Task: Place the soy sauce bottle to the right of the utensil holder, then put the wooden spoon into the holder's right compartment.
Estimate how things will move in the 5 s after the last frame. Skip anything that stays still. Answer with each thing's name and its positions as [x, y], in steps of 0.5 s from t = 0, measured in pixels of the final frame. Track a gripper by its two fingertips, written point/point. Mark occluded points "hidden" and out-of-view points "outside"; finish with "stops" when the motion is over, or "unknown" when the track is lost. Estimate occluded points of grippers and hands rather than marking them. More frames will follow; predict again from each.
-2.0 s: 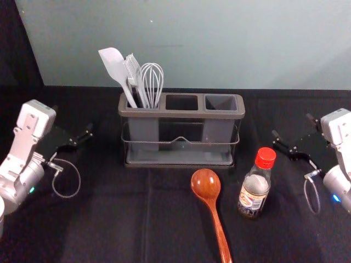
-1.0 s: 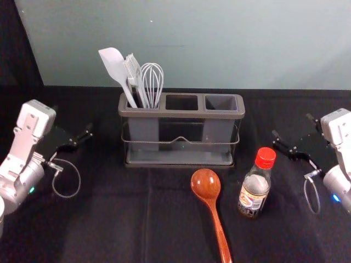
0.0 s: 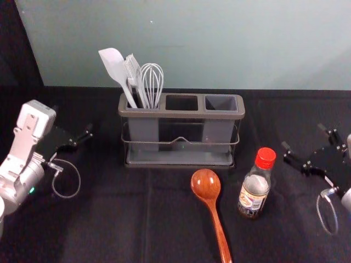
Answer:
soy sauce bottle with red cap: [256, 185] [256, 185] [256, 185] [256, 185] [256, 185] [258, 183] [259, 181] [268, 168] [268, 155] [266, 143] [264, 130]
robot's right gripper: [284, 146]/[317, 128] [286, 168]/[318, 145] [281, 186]/[309, 158] [257, 174]/[284, 149] [244, 163]/[269, 140] [241, 164]/[265, 141] [249, 159]/[261, 148] [260, 145]/[271, 136] [269, 127]/[279, 118] [269, 113]/[278, 105] [259, 106]/[268, 99]

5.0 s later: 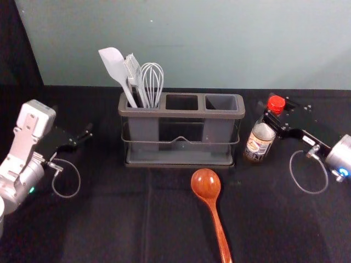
soy sauce bottle with red cap: [264, 130] [260, 129] [256, 128] stops
robot's right gripper: [259, 106]/[268, 99] [252, 105]/[261, 98] [249, 103]/[259, 97] [249, 104]/[260, 95] [250, 95]/[274, 77] [247, 101]/[273, 78] [230, 140]/[255, 112] [213, 168]/[237, 140] [212, 169]/[236, 141] [211, 172]/[234, 144] [208, 194]/[233, 171]

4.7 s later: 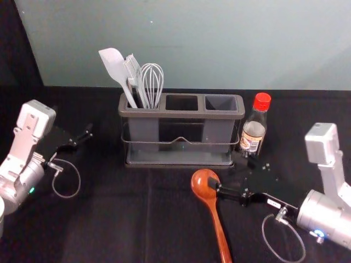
wooden spoon: [212, 209] [212, 209] [212, 209] [212, 209] [212, 209] [212, 209] [212, 209] [212, 209] [212, 209] [212, 207] [218, 203]
robot's right gripper: [210, 183]/[233, 158] [205, 197]/[231, 175] [201, 198]/[229, 177] [197, 194]/[226, 176] [193, 190]/[222, 174] [190, 191]/[219, 175] [189, 192]/[218, 176] [188, 192]/[217, 176] [190, 190]/[214, 176] [190, 188]/[214, 174] [194, 185]/[219, 169]

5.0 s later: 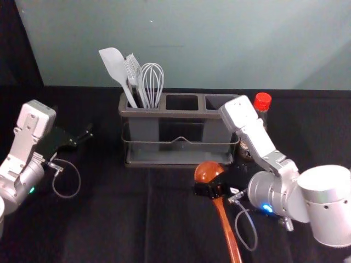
wooden spoon: [218, 203] [238, 199] [251, 185] [253, 160] [254, 152] [255, 148] [264, 104] [265, 58] [258, 29] [249, 30] [245, 38]
robot's right gripper: [194, 185]/[219, 169] [210, 181]/[235, 163] [228, 165]/[255, 147] [229, 131]/[260, 110] [230, 129]/[261, 108] [230, 129]/[260, 108] [242, 75]/[280, 52] [248, 26]/outside outside outside [229, 14]/outside

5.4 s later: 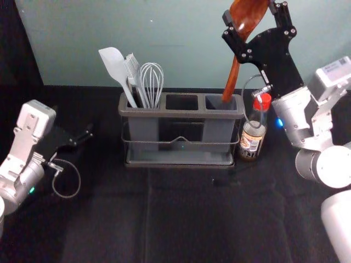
wooden spoon: [242, 39] [233, 41] [227, 55] [225, 72] [223, 83] [225, 91] [231, 98] stops
robot's right gripper: [225, 15]/outside [215, 17]/outside [210, 31]/[244, 13] [209, 52]/[241, 34] [206, 67]/[237, 49] [205, 67]/[242, 45] [218, 54]/[260, 33] [264, 85]/[313, 66] [315, 90]/outside [312, 113]/outside [295, 123]/[330, 108]

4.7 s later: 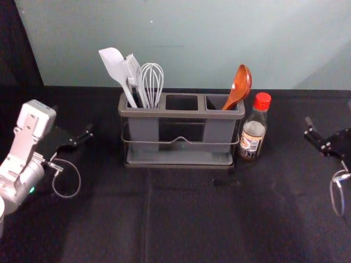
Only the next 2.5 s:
robot's right gripper: [307, 122]/[346, 106] [288, 117]/[322, 100] [281, 109]/[315, 92] stops

